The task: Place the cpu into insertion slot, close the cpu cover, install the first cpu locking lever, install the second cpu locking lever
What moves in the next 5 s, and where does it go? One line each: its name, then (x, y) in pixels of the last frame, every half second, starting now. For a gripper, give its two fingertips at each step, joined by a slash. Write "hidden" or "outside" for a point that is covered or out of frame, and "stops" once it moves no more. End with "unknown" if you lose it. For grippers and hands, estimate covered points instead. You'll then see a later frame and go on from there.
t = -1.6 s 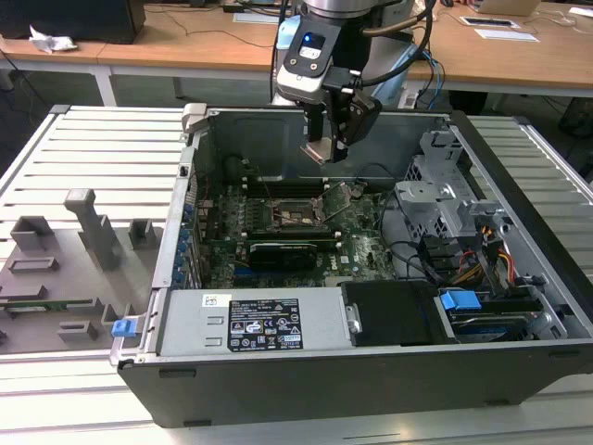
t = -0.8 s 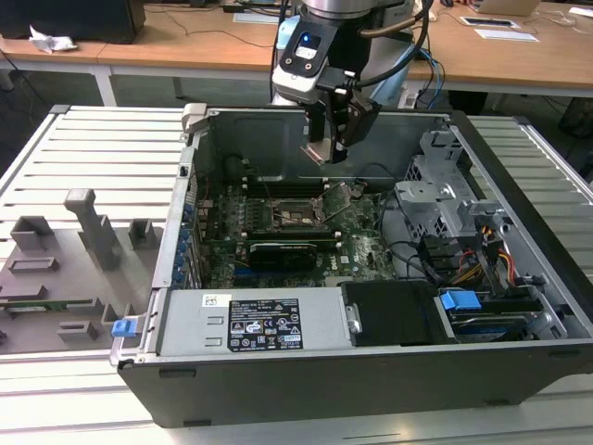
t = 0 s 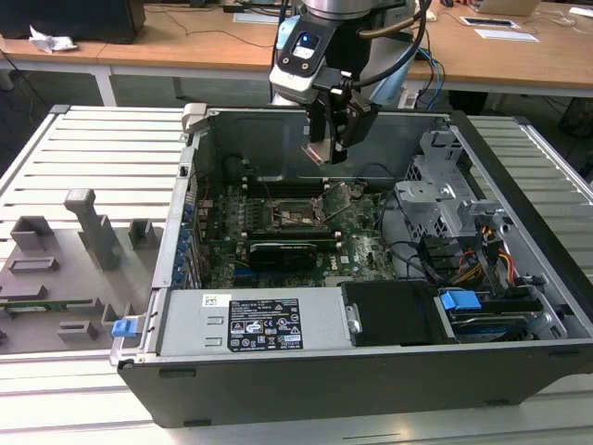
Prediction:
silver CPU chip: (323, 151) (323, 152) (323, 152) (323, 153) (323, 154) (323, 155) (321, 156) (320, 158) (319, 160) stops
gripper: (335, 162)/(318, 144) (335, 162)/(319, 144) (335, 163)/(319, 145) (335, 163)/(320, 145) (334, 164)/(321, 146) (333, 166)/(321, 147) (330, 168)/(320, 149) (327, 169)/(318, 149) (325, 172)/(317, 152) stops

